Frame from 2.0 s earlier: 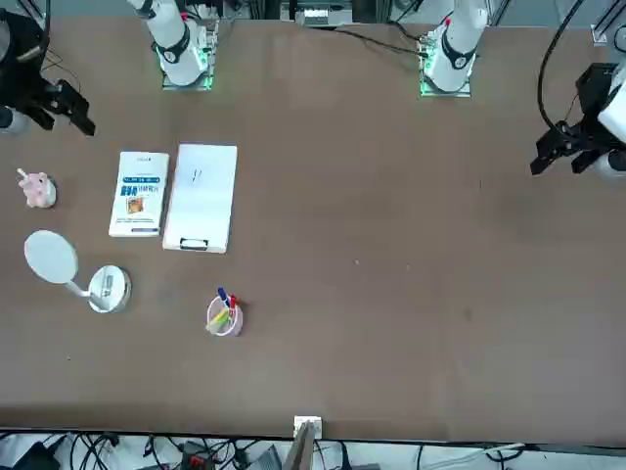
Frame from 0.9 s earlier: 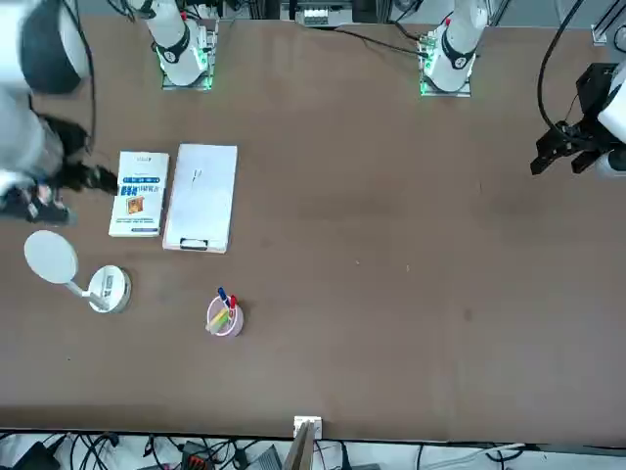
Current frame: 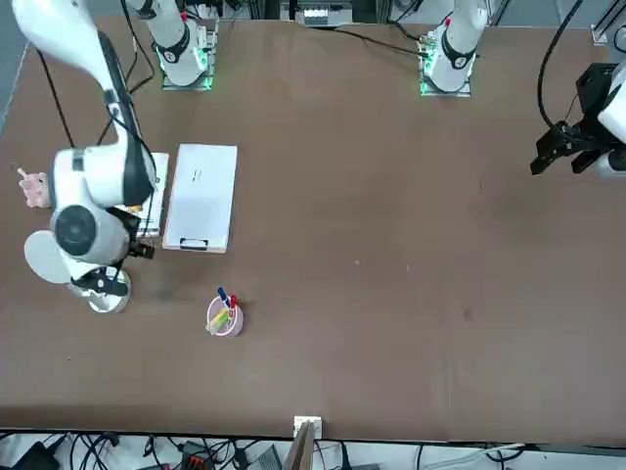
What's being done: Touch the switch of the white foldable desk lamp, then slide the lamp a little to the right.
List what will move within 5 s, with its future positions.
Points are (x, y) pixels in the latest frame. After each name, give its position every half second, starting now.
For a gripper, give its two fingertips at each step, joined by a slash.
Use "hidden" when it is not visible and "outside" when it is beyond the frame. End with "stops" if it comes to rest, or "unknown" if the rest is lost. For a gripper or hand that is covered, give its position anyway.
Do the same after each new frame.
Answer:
left gripper: (153, 255)/(135, 253) (160, 267)/(147, 265) (153, 274)/(140, 272) (146, 281)/(134, 278) (141, 285)/(130, 282) (137, 286)/(128, 284) (132, 287)/(123, 285) (127, 287)/(120, 286) stops

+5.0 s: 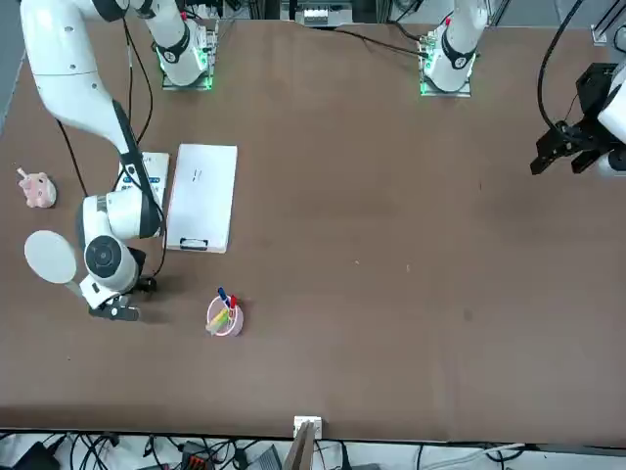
left gripper: (123, 286)/(116, 285) (123, 286)/(116, 285) (129, 286)/(118, 285) (127, 281)/(111, 285) (117, 275)/(97, 287) (107, 265)/(91, 295) (105, 266)/(95, 308) (104, 271)/(94, 314) (101, 272)/(89, 314) (98, 273)/(85, 314) (96, 275)/(83, 307)

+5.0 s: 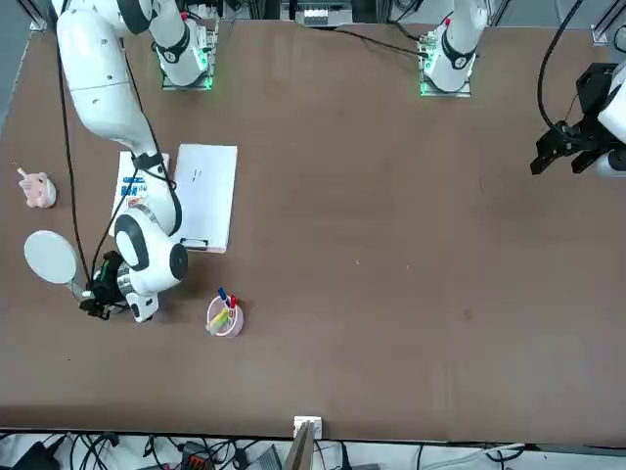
white foldable desk lamp: (77, 271) (78, 272) (75, 273) (58, 251) (41, 229) (42, 215) (47, 210) (51, 208) (54, 210) (55, 214) (57, 218)
left gripper: (96, 275)/(83, 307) (93, 282)/(85, 304) (90, 283)/(83, 303) (73, 264)/(63, 280) (57, 246)/(42, 258) (57, 234)/(40, 244) (59, 229)/(42, 239) (61, 228)/(45, 238) (64, 230)/(47, 240) (66, 232)/(48, 244) (68, 235)/(48, 248)

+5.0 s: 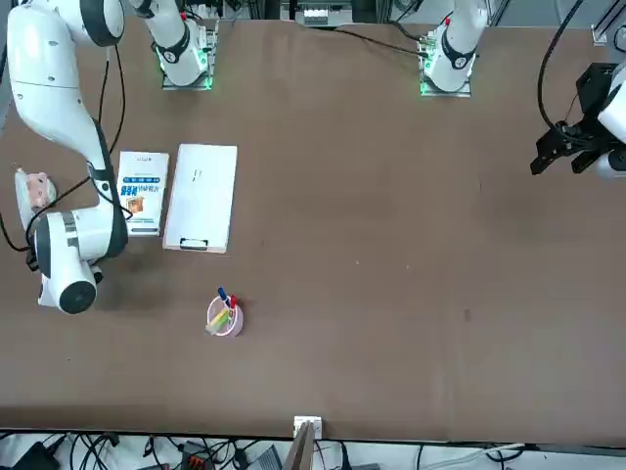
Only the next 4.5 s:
left gripper: (68, 235)/(48, 248) (79, 234)/(44, 256) (83, 246)/(43, 275) (102, 258)/(68, 291) (110, 245)/(75, 270) (117, 190)/(80, 211) (125, 134)/(84, 151) (132, 79)/(88, 91) (112, 124)/(68, 131) (102, 147)/(59, 151)

